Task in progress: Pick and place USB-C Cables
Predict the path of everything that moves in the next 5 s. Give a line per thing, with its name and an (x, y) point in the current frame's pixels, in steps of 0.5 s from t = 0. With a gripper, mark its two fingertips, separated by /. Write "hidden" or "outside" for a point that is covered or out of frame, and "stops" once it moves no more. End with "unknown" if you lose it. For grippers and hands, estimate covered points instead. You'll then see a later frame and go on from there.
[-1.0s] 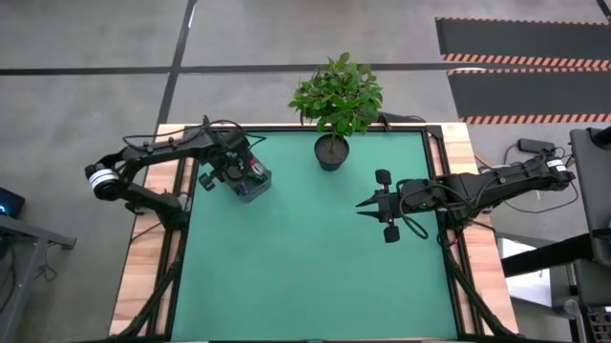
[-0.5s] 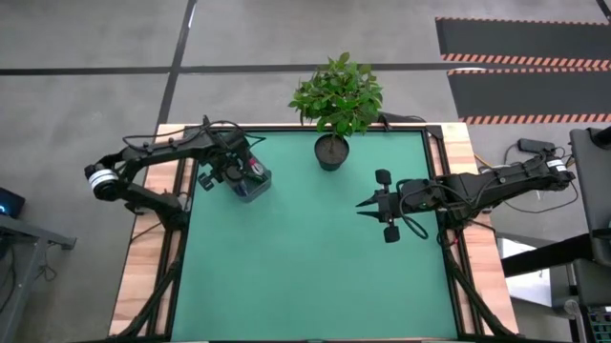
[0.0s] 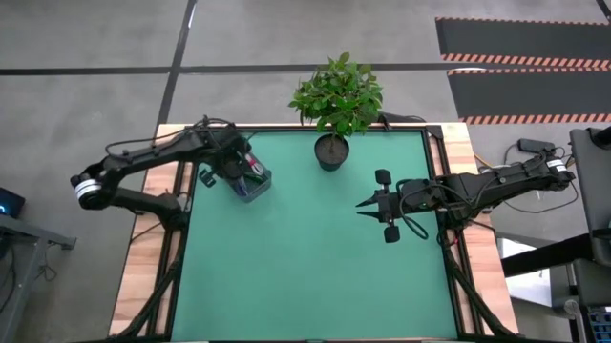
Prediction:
robot's left gripper: (238, 163)/(235, 167) (269, 171)/(267, 176) (267, 207)/(265, 210) (250, 205)/(250, 205) (241, 200)/(241, 200) (235, 199)/(235, 199) (239, 208)/(239, 208) (240, 215)/(240, 215) stops
robot's right gripper: (356, 212)/(356, 208) (355, 212)/(355, 208) (356, 211)/(355, 207) (365, 191)/(365, 187) (378, 187)/(379, 183) (390, 186)/(390, 183) (397, 188)/(397, 184) (386, 197)/(386, 193) stops

